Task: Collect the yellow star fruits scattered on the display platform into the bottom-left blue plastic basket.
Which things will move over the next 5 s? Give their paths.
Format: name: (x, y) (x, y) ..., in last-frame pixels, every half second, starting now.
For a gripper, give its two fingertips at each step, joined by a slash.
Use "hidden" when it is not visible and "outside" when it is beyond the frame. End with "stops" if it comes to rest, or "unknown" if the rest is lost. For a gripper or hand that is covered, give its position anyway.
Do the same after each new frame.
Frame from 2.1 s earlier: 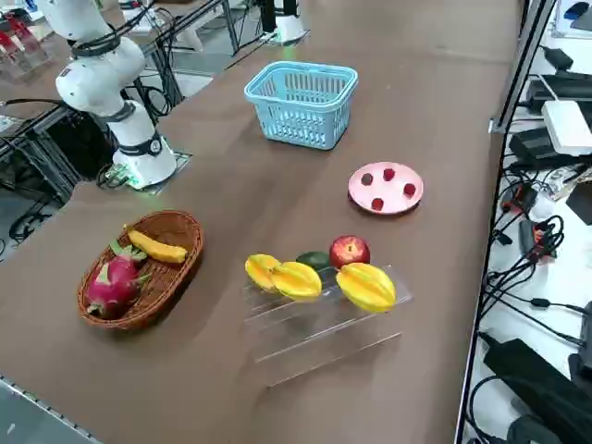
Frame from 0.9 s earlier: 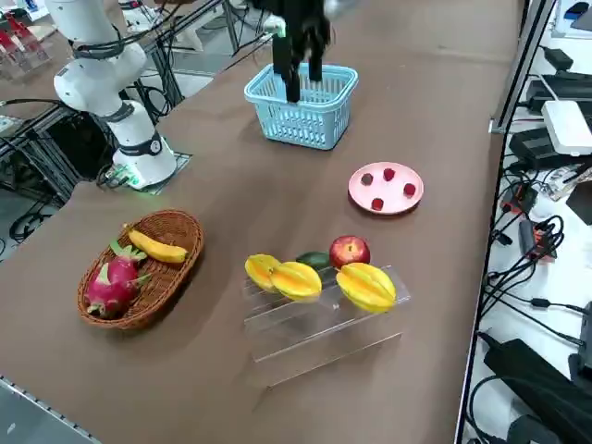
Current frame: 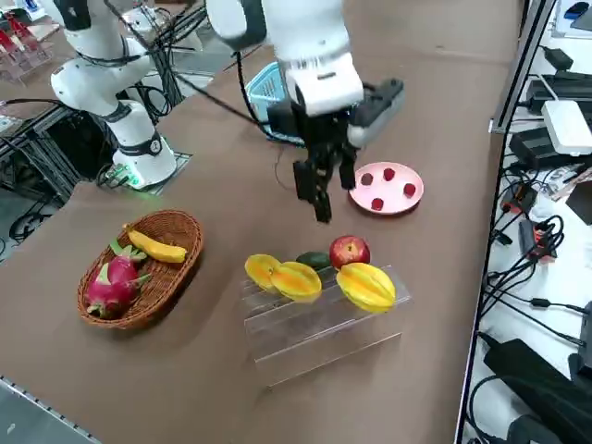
large yellow star fruit: (366, 287) (366, 287) (366, 287) (366, 287) (366, 287) (368, 288) (371, 290) (364, 258) (347, 194) (331, 129) (320, 93)
gripper: (323, 219)/(349, 188) (336, 248)/(362, 214) (329, 272)/(357, 237) (329, 286)/(357, 251) (331, 291)/(359, 256) (335, 297)/(359, 265) (351, 284)/(357, 275) (346, 279)/(351, 272) (326, 215)/(330, 209) (316, 113)/(321, 109) (308, 78)/(312, 75)

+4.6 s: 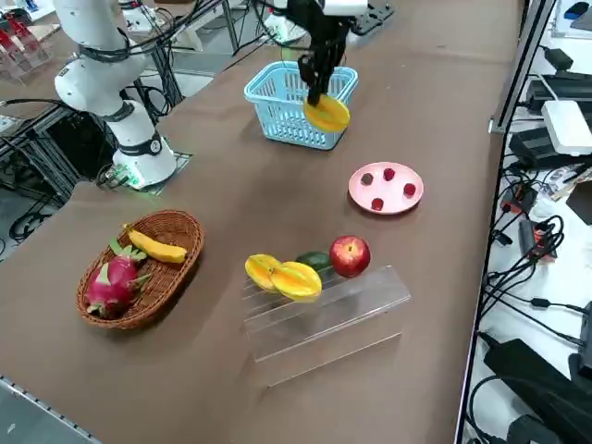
large yellow star fruit: (327, 113) (318, 86) (308, 92) (298, 108) (295, 112) (295, 112) (295, 112) hidden hidden hidden hidden
medium yellow star fruit: (296, 281) (296, 281) (296, 281) (296, 281) (296, 281) (296, 281) (296, 281) (296, 281) (296, 281) (296, 281) (294, 267)
gripper: (315, 100)/(319, 97) (308, 73)/(312, 70) (302, 63)/(306, 60) (294, 67)/(311, 56) (294, 94)/(320, 81) (264, 186)/(293, 162) (263, 272)/(292, 240) (273, 288)/(302, 254) (274, 292)/(302, 259) (279, 294)/(300, 268) (286, 286)/(298, 271)

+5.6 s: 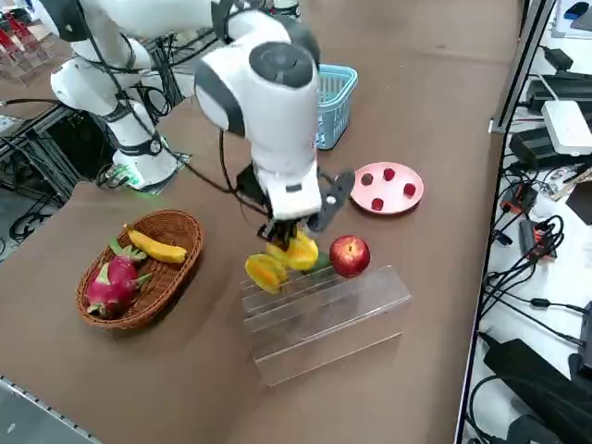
medium yellow star fruit: (292, 250) (304, 186) (313, 126) (319, 70) (319, 82) (316, 117) stops
gripper: (285, 245)/(289, 239) (293, 198)/(297, 193) (313, 85)/(318, 82) (316, 44)/(321, 42) (298, 60)/(309, 57) (286, 68)/(311, 60) (295, 97)/(324, 86) (276, 154)/(308, 137) (258, 231)/(293, 209) (270, 259)/(303, 237) (264, 264)/(296, 243)

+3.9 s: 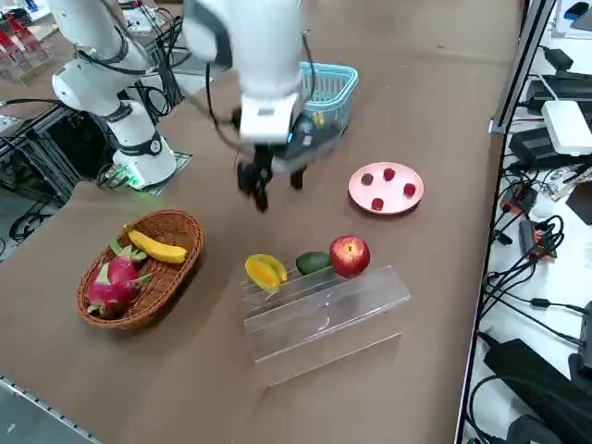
small yellow star fruit: (265, 273) (265, 273) (265, 273) (265, 273) (265, 273) (265, 273) (264, 274) (262, 265) (258, 225) (253, 186) (280, 120)
gripper: (261, 212)/(296, 191) (268, 256)/(301, 234) (266, 262)/(299, 241) (252, 269)/(285, 249) (245, 275)/(277, 253) (242, 280)/(275, 259) (247, 282)/(274, 263) (257, 274)/(264, 268) (247, 258)/(255, 253) (251, 183)/(258, 179) (284, 91)/(290, 88)

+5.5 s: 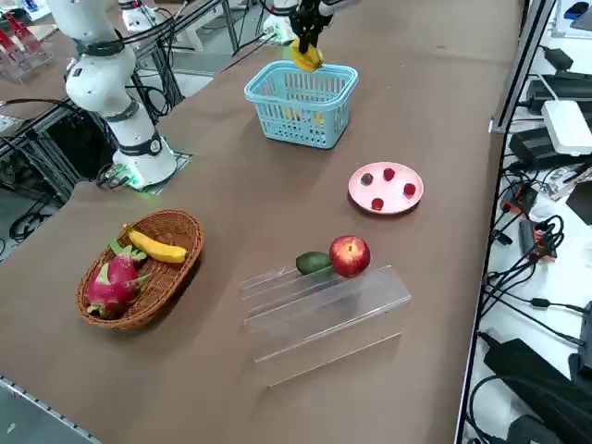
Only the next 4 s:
small yellow star fruit: (306, 55) (292, 83) (289, 108) (290, 125) stops
gripper: (305, 51)/(310, 49) (291, 73)/(297, 71) (282, 74)/(303, 67) (286, 57)/(311, 45) (269, 50)/(292, 34) (265, 47)/(287, 28) (269, 40)/(290, 23) (274, 32)/(293, 17) (275, 31)/(294, 15)

